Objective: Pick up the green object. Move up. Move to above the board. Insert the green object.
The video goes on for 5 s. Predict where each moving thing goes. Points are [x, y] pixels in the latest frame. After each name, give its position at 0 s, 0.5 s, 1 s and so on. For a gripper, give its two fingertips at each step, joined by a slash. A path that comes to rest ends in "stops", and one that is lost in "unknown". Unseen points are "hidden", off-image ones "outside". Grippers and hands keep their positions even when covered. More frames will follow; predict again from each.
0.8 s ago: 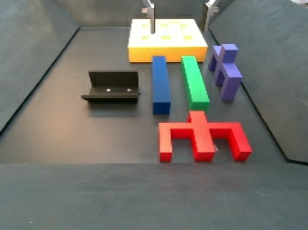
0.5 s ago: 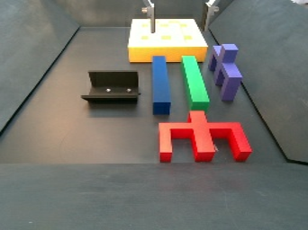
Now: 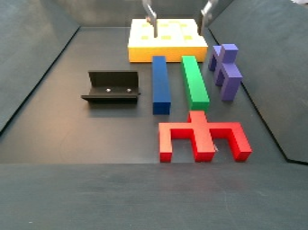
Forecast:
green rectangular bar: [195, 84] [195, 84] [195, 84] [195, 84] [195, 84] [195, 84] [195, 84] [196, 84] [197, 84] [199, 82] [199, 73]
gripper: [156, 36]/[197, 34] [159, 51]/[194, 51] [169, 68]/[201, 69] [171, 70]/[203, 71] [172, 73]/[205, 75] [175, 78]/[207, 79] [176, 80]/[208, 80] [185, 79]/[200, 79] [186, 78]/[201, 78] [189, 78]/[203, 78] [188, 69]/[203, 69]

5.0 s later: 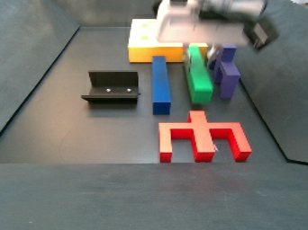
green rectangular bar: [199, 73] hidden hidden hidden hidden hidden hidden hidden [179, 18] [180, 22] [181, 27]
gripper: [188, 69]/[203, 69] [197, 22]/[215, 22] outside outside outside outside outside outside [171, 10]/[183, 11] [175, 22]/[186, 22] [174, 22]/[185, 22]

